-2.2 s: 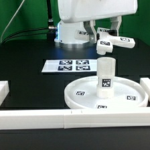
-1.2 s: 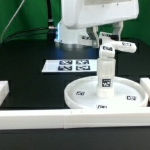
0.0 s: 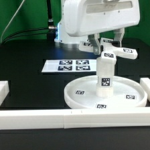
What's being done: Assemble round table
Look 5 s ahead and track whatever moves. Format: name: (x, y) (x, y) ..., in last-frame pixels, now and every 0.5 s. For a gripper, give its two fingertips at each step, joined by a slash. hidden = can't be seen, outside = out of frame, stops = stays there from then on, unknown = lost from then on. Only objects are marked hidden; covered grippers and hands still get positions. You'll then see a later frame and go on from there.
white cross-shaped table base: (108, 51) (105, 52) (105, 52) (105, 52) (105, 52) (105, 52) (104, 52) (103, 52) stops
gripper: (101, 53)/(114, 49) (98, 54)/(111, 51) (95, 53)/(114, 48) (95, 33)/(115, 29) (94, 37)/(113, 33) (92, 38)/(113, 33) (93, 43)/(114, 39) (88, 49)/(111, 45) (90, 51)/(113, 47) (90, 53)/(112, 48) (90, 53)/(112, 48)

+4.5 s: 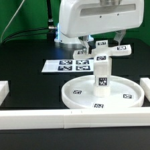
white cross-shaped table base: (102, 52) (102, 52) (103, 52) (103, 52) (103, 52) (103, 52) (103, 52) (104, 52) (105, 52) (106, 52) (107, 52)
white cylindrical table leg: (102, 76) (102, 76) (103, 76) (103, 76) (103, 76) (103, 76) (103, 76) (103, 75) (104, 75) (105, 75) (105, 75)
gripper: (90, 53)/(112, 48) (90, 53)/(112, 48) (91, 54)/(112, 48) (93, 54)/(112, 48) (96, 53)/(112, 46) (95, 55)/(111, 47) (95, 57)/(109, 50) (97, 56)/(108, 51) (95, 55)/(111, 52) (96, 52)/(115, 53) (98, 51)/(115, 54)

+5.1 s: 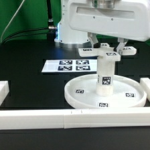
gripper: (99, 51)/(115, 55) (101, 51)/(111, 56) (105, 51)/(107, 56) (107, 49)/(107, 56) (108, 37)/(111, 42) (107, 38)/(128, 41) (104, 39)/(132, 39) (106, 41)/(135, 39) (107, 43)/(131, 38) (104, 46)/(120, 39) (106, 49)/(111, 42)

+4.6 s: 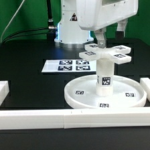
gripper: (104, 46)/(119, 39) (107, 49)/(109, 42) (106, 53)/(107, 45) (105, 58)/(106, 49) (104, 57)/(105, 50) (102, 56)/(107, 51) (97, 56)/(112, 52) (96, 55)/(115, 53) (96, 54)/(115, 54) (98, 54)/(113, 55) (101, 53)/(110, 56)

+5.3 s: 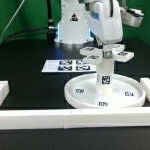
gripper: (103, 53)/(108, 57) (105, 53)/(106, 57) (105, 40)/(110, 45) (102, 40)/(117, 43) (103, 39)/(131, 39) (101, 42)/(130, 38) (106, 45)/(129, 38) (109, 47)/(119, 39) (108, 48)/(111, 40) (103, 53)/(102, 46) (104, 55)/(104, 47)

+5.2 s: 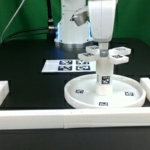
white cross-shaped table base: (105, 55) (105, 55) (103, 54) (101, 54) (102, 54) (102, 54) (103, 54) (104, 54) (105, 54) stops
white cylindrical table leg: (105, 75) (105, 75) (103, 74) (102, 74) (101, 74) (102, 74) (103, 74) (103, 74) stops
white round tabletop: (105, 92) (105, 92) (103, 91) (102, 91) (102, 90) (102, 91) (103, 91) (104, 91) stops
gripper: (104, 55)/(105, 47) (103, 56)/(106, 48) (102, 56)/(105, 50) (100, 56)/(103, 50) (96, 55)/(106, 50) (93, 55)/(110, 51) (94, 54)/(112, 52) (96, 53)/(112, 53) (100, 52)/(110, 54) (103, 51)/(107, 55) (107, 51)/(105, 55)

